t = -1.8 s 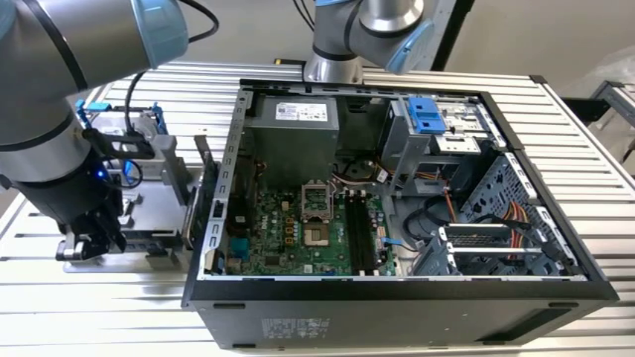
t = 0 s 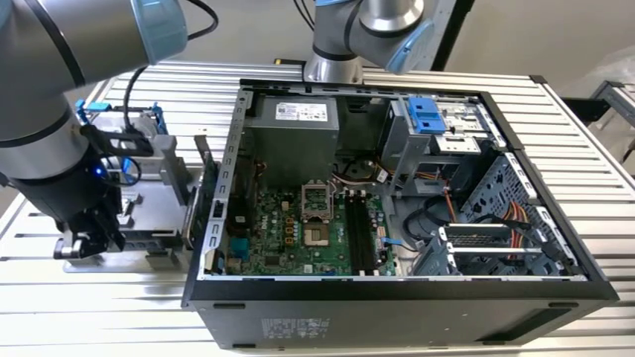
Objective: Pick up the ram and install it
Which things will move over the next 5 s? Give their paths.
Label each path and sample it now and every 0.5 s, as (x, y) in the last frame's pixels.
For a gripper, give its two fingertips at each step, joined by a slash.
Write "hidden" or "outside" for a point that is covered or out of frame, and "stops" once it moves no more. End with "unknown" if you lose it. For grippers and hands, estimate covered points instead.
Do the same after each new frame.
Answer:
RAM stick: (113, 245) (113, 244) (112, 243) (111, 242) (110, 240) (109, 239) (108, 238) (107, 237) stops
gripper: (115, 247)/(115, 247) (114, 246)/(114, 246) (113, 245)/(113, 245) (112, 244)/(112, 244) (111, 243)/(111, 243) (110, 242)/(110, 242) (109, 240)/(109, 240) (108, 238)/(108, 238) (107, 237)/(107, 237) stops

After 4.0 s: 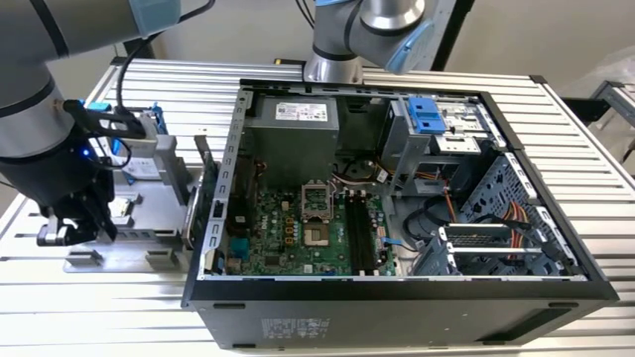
RAM stick: (105, 236) (104, 235) (104, 234) (102, 232) (101, 230) (99, 228) (97, 226) (96, 224) (95, 222) stops
gripper: (107, 237)/(107, 237) (105, 235)/(105, 235) (105, 234)/(105, 234) (104, 234)/(104, 234) (103, 232)/(103, 232) (101, 230)/(101, 230) (99, 227)/(99, 227) (97, 225)/(97, 225) (95, 222)/(95, 222) stops

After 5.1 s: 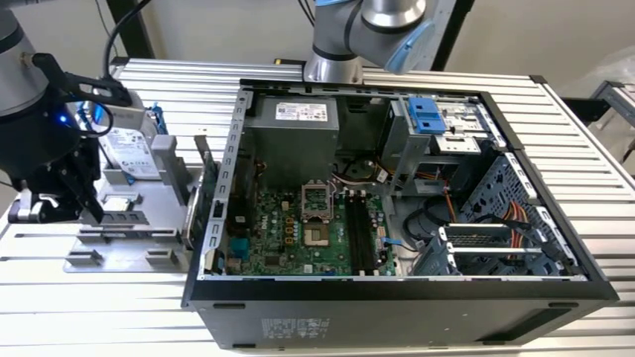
RAM stick: (92, 217) (91, 215) (89, 213) (88, 211) (87, 209) (85, 206) (84, 204) (82, 202) (80, 200) (79, 198) (77, 196)
gripper: (93, 218)/(93, 218) (91, 216)/(91, 216) (90, 214)/(90, 214) (89, 212)/(89, 212) (87, 210)/(87, 210) (85, 207)/(85, 207) (84, 205)/(84, 205) (82, 203)/(82, 203) (81, 201)/(81, 201) stops

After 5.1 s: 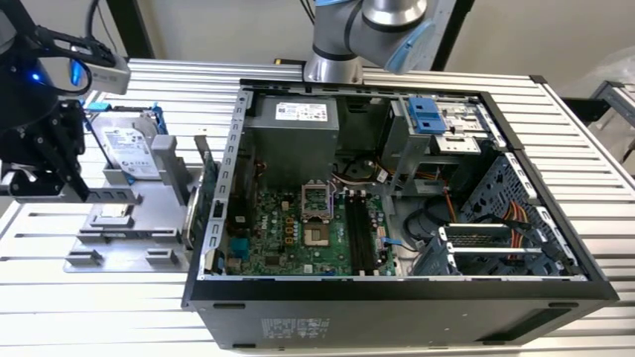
RAM stick: (76, 195) (74, 193) (72, 190) (69, 187) (66, 184) (64, 182) (61, 179) stops
gripper: (77, 196)/(77, 196) (75, 194)/(75, 194) (73, 191)/(73, 191) (71, 188)/(71, 188) (69, 185)/(69, 185) (66, 182)/(66, 182) (64, 179)/(64, 179) stops

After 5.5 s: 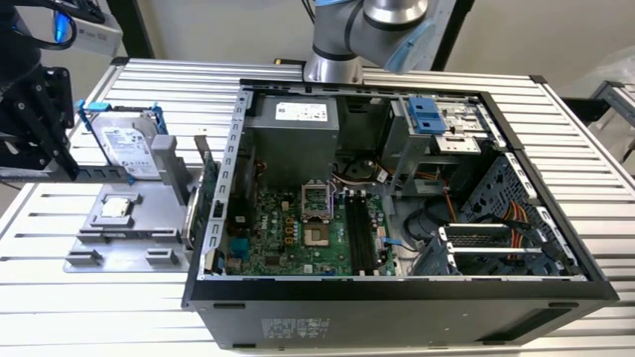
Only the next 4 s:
RAM stick: (62, 175) (68, 175) (73, 175) (79, 174) (85, 174) (90, 174) (95, 174) (100, 174) (103, 174)
gripper: (66, 175)/(66, 175) (72, 175)/(72, 175) (77, 175)/(77, 175) (82, 175)/(82, 175) (88, 175)/(88, 175) (93, 175)/(93, 175) (99, 175)/(99, 175) (104, 175)/(104, 175) (109, 175)/(109, 175)

